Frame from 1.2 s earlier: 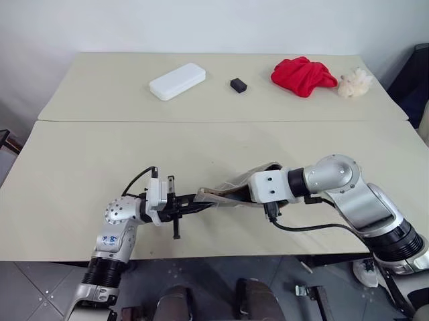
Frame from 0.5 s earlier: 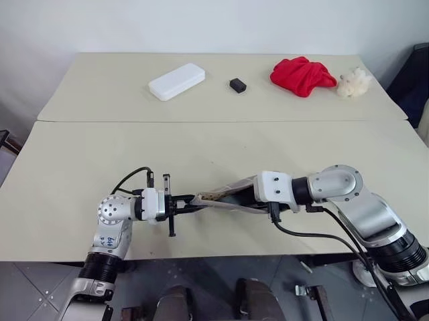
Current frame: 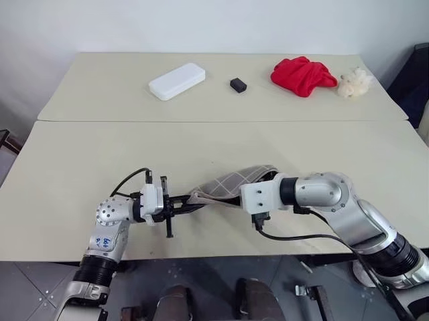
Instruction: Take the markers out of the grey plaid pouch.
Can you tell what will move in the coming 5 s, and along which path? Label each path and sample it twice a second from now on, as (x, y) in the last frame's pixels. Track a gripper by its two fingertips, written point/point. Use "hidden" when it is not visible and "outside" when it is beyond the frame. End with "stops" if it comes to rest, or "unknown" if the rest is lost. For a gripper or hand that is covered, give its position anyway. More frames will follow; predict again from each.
grey plaid pouch: (236, 187) (229, 189) (232, 175) (238, 180) (241, 179) (241, 181) (236, 181) (230, 176) (217, 169) (206, 171) (197, 173)
green marker: hidden hidden hidden hidden hidden hidden hidden (249, 158) (249, 168) (308, 156) (325, 200)
left gripper: (206, 202)/(206, 205) (202, 203)/(202, 205) (201, 201)/(201, 204) (209, 200)/(209, 203) (212, 193)/(212, 196) (208, 188)/(208, 191) (203, 185)/(203, 187) (197, 179)/(197, 182) (188, 176)/(188, 179) (179, 179)/(179, 181) (162, 180)/(165, 185)
right gripper: (211, 191)/(214, 200) (204, 192)/(208, 199) (218, 183)/(218, 197) (224, 187)/(224, 199) (227, 188)/(227, 195) (238, 186)/(239, 192) (250, 173)/(250, 177) (250, 162)/(249, 165) (247, 168)/(246, 171) (304, 157)/(303, 160) (316, 194)/(313, 204)

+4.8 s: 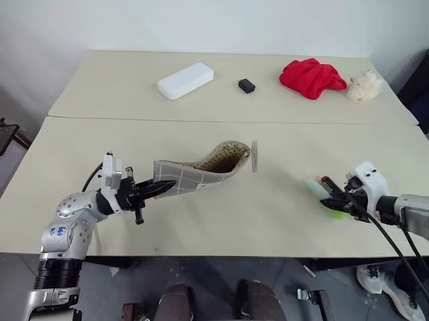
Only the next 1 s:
grey plaid pouch: (203, 171) (188, 176) (174, 181)
left gripper: (176, 180)/(176, 182) (141, 180)/(148, 190) (106, 180)/(119, 198)
right gripper: (322, 199)/(320, 202) (307, 187)/(302, 206) (292, 175)/(284, 210)

